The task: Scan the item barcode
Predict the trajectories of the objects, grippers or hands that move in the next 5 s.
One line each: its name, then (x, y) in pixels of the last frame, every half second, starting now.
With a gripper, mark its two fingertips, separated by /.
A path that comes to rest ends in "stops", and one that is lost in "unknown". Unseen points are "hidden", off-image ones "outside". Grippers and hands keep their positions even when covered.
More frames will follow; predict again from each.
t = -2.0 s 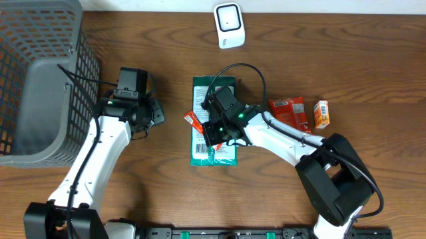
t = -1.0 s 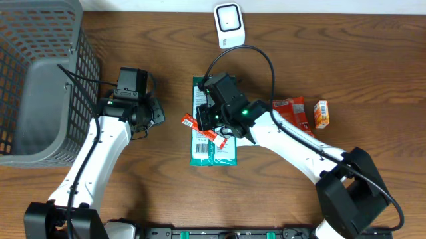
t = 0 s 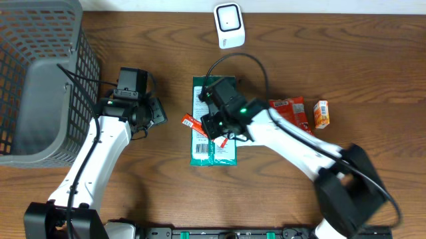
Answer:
robot's left gripper: (142, 119)/(160, 113) (134, 120)/(158, 112) (131, 121)/(158, 111) stops
robot's right gripper: (203, 127)/(209, 125) (220, 139)/(233, 132) (233, 128)/(260, 119) (262, 107)/(280, 109) (253, 110)/(266, 111) (245, 116)/(261, 116) (245, 113)/(261, 114) (246, 121)/(260, 121) (247, 120)/(259, 121) (245, 120)/(254, 121) (247, 125)/(254, 125)

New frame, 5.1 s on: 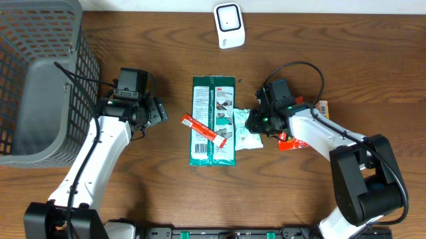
pale mint wipes packet: (248, 129) (246, 132) (246, 132) (246, 132) (250, 132) (250, 135) (251, 135) (251, 135) (259, 121) (262, 113) (262, 112)
robot's right gripper: (247, 126)/(254, 127) (251, 120)/(263, 123) (246, 116)/(257, 117) (240, 120)/(251, 120) (252, 127)/(261, 128) (250, 131)/(263, 134) (251, 127)/(261, 130) (254, 130)/(254, 130) (263, 110)/(263, 110) (265, 105)/(265, 105) (266, 105)/(266, 105)

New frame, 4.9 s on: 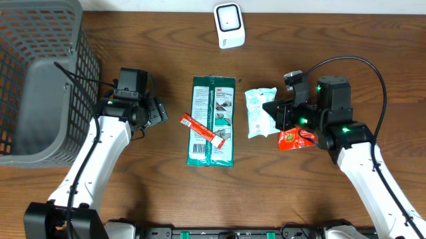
pale mint wipes packet: (262, 112) (262, 112) (265, 105) (288, 62) (276, 20) hidden hidden (227, 4) (222, 9) hidden (283, 48)
robot's right gripper: (266, 105)/(266, 105) (266, 105)/(266, 105) (267, 102)/(267, 102) (299, 48)/(299, 48) (268, 11)/(268, 11) outside outside (223, 0)/(223, 0) (221, 10)/(221, 10) (236, 4)/(236, 4) (299, 40)/(299, 40)

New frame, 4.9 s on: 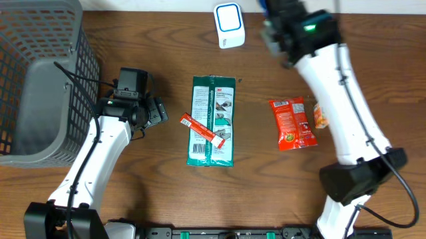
pale mint wipes packet: (273, 40) (336, 92) (350, 121) stops
red snack bag: (293, 123) (293, 123) (293, 123) (293, 123) (293, 123) (281, 123) (271, 121) (268, 119) stops
robot's right gripper: (290, 32)/(290, 32) (344, 88)/(344, 88) (353, 113)/(353, 113) (332, 117)/(362, 117) (324, 109)/(338, 110) (304, 123)/(306, 123) (284, 113)/(294, 113) (279, 99)/(300, 98) (269, 104)/(290, 104) (266, 118)/(284, 121) (271, 117)/(271, 117)

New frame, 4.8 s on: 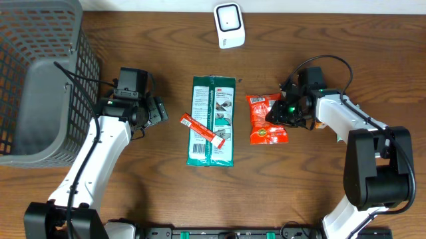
red snack bag: (267, 119) (270, 121) (271, 127) (271, 133) (270, 134) (271, 130) (276, 118) (278, 102) (272, 66) (265, 30) (258, 2)
robot's right gripper: (268, 119)/(274, 120) (273, 117)/(273, 117) (275, 128)/(275, 128) (275, 132)/(275, 132) (273, 134)/(273, 134) (273, 134)/(273, 134) (276, 126)/(276, 126) (287, 97)/(287, 97) (305, 61)/(305, 61) (277, 26)/(277, 26) outside

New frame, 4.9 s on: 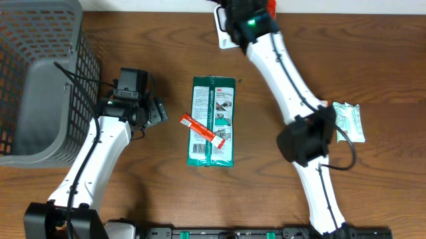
red snack bag: (260, 1) (252, 4) (244, 7) (243, 13) (276, 42) (300, 72) (311, 98) (316, 114) (314, 114) stops
small orange box: (322, 114) (322, 114) (322, 114) (322, 114) (322, 114) (324, 115) (328, 115) (331, 115) stops
robot's right gripper: (254, 1)/(254, 1) (241, 10)/(241, 10) (242, 12)/(242, 12) (243, 17)/(243, 17) (270, 36)/(270, 36) (314, 72)/(314, 72) (318, 103)/(318, 103) (318, 109)/(326, 108) (314, 109)/(329, 108) (308, 104)/(325, 104) (335, 105)/(353, 110)

